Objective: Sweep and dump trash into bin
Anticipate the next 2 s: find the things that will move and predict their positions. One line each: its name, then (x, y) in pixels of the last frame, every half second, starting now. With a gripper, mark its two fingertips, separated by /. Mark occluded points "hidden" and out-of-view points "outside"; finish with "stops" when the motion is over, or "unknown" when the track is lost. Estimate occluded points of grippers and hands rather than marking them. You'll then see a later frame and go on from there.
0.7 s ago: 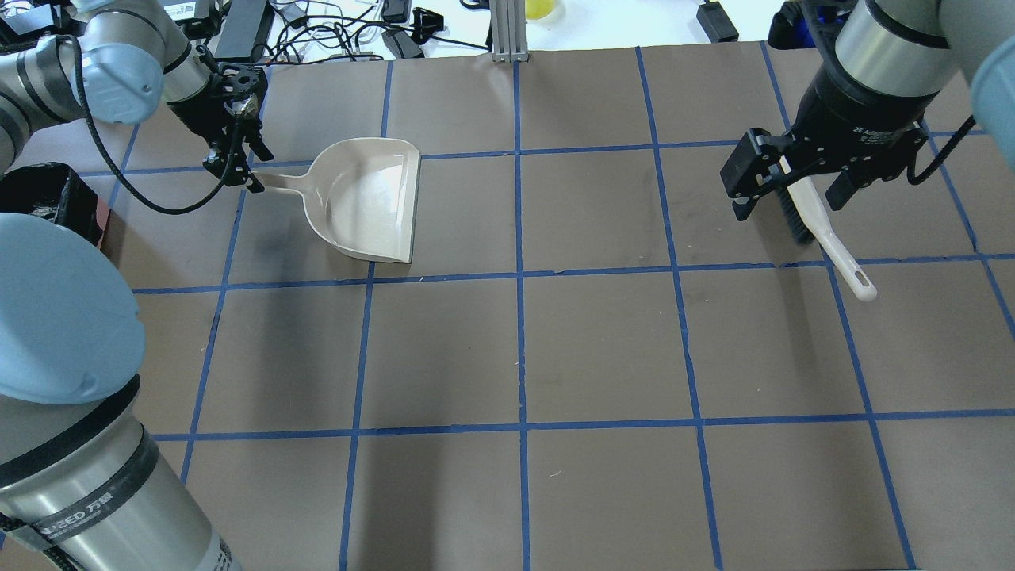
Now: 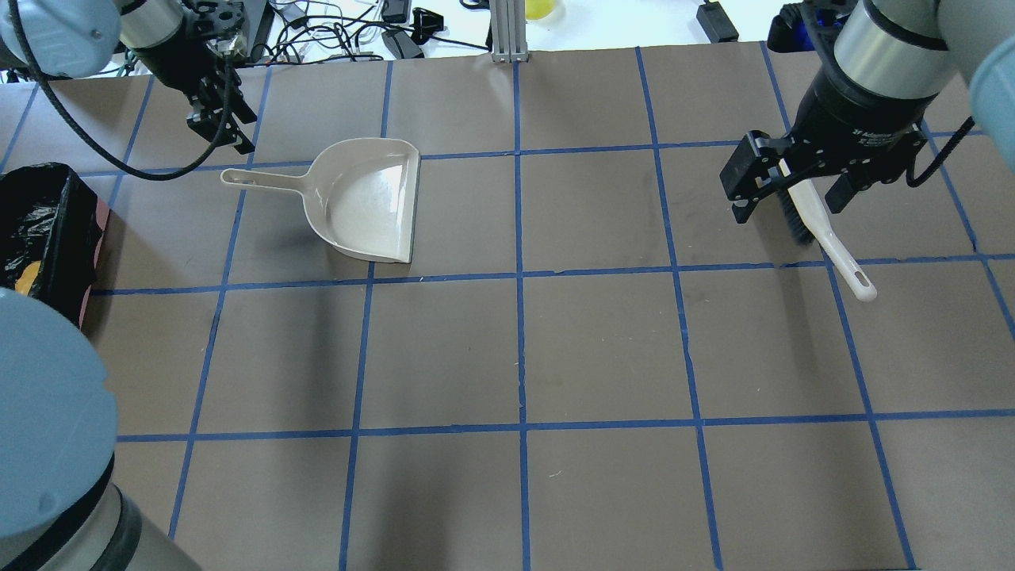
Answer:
robot's left gripper: (253, 125)/(251, 153) (256, 117)/(264, 146) (253, 143)/(281, 168) (207, 183)/(251, 202) (229, 178)/(286, 193)

